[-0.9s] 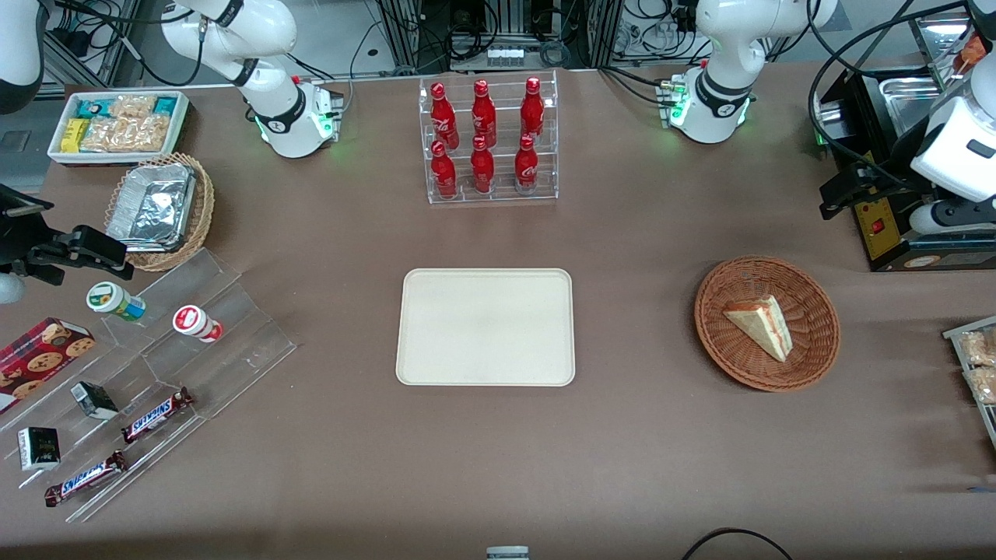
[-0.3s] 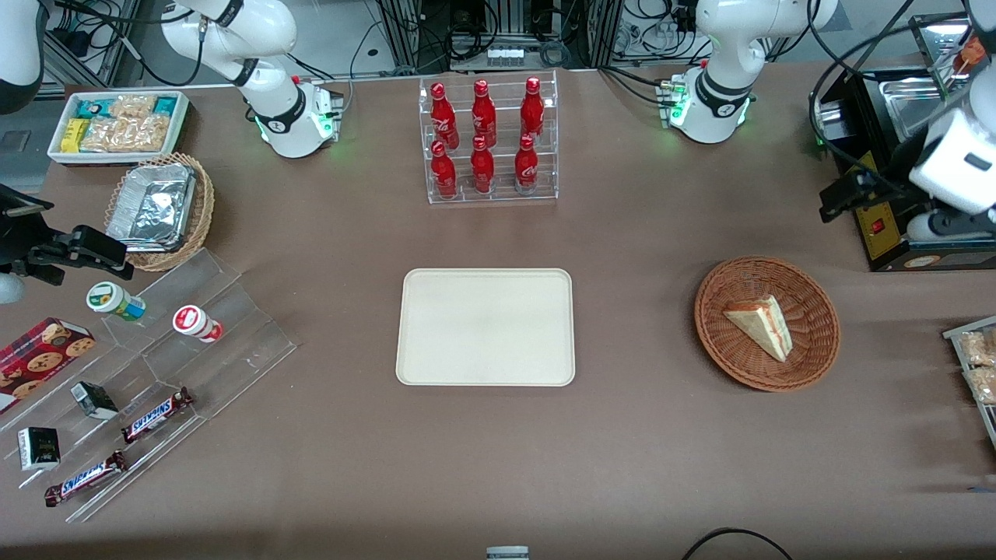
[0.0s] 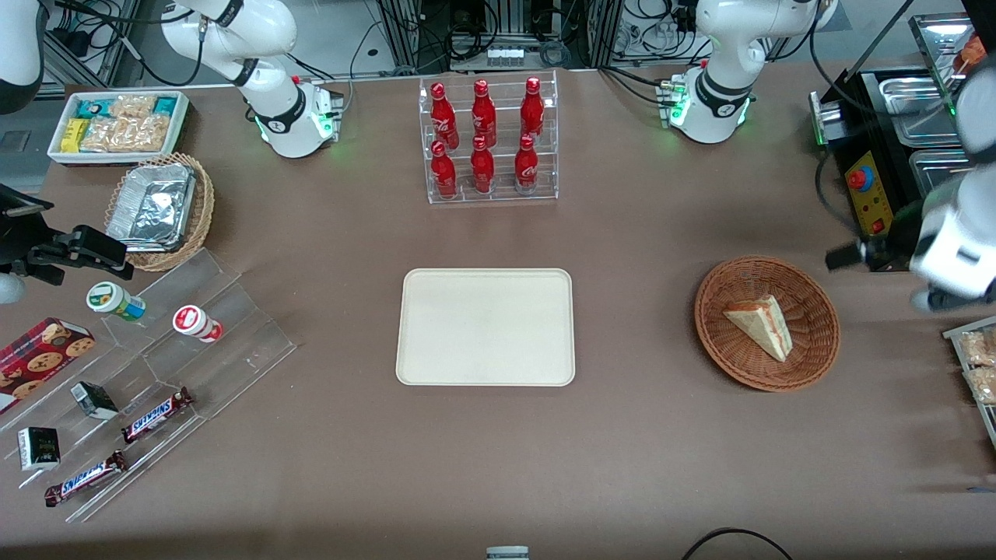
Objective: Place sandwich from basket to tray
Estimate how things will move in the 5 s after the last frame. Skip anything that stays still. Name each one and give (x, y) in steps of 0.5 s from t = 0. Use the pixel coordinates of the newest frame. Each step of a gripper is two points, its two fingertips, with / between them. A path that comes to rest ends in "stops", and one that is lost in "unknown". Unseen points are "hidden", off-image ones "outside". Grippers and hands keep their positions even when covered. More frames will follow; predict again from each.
triangular sandwich: (761, 325) (761, 325) (761, 325) (761, 325) (762, 326) (760, 320) (723, 310) (648, 307) (576, 309) (537, 314) (532, 318)
gripper: (831, 266)/(886, 251) (797, 317)/(831, 285) (771, 324)/(798, 294) (758, 323)/(783, 292) (753, 324)/(772, 297) (759, 316)/(768, 305) (732, 289)/(739, 284) (620, 279)/(630, 275) (548, 278)/(557, 277) (534, 292)/(543, 291) (531, 300)/(540, 299)

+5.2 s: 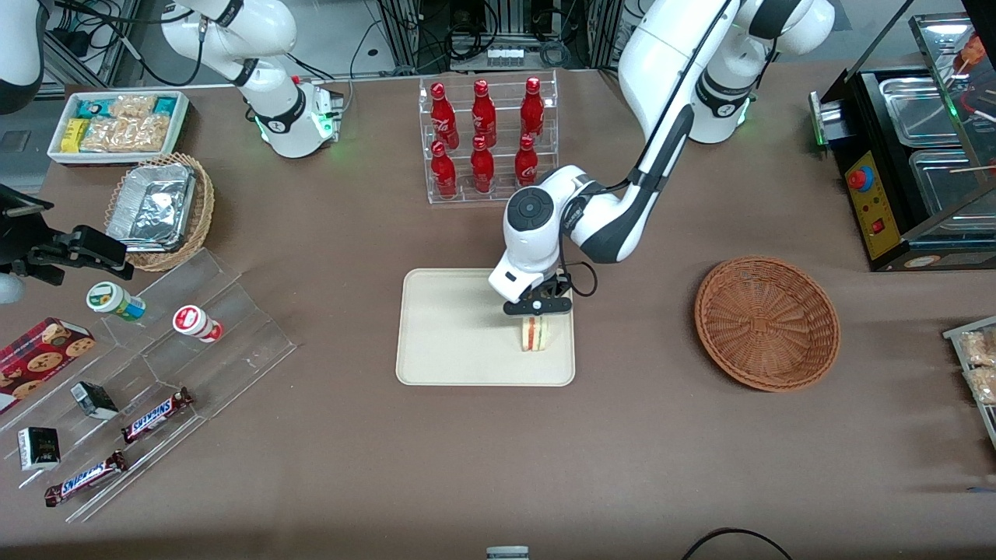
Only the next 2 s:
gripper: (529, 302)/(546, 301) (524, 290)/(568, 283) (612, 271)/(663, 251) (727, 262)/(783, 243) (846, 233)/(904, 221)

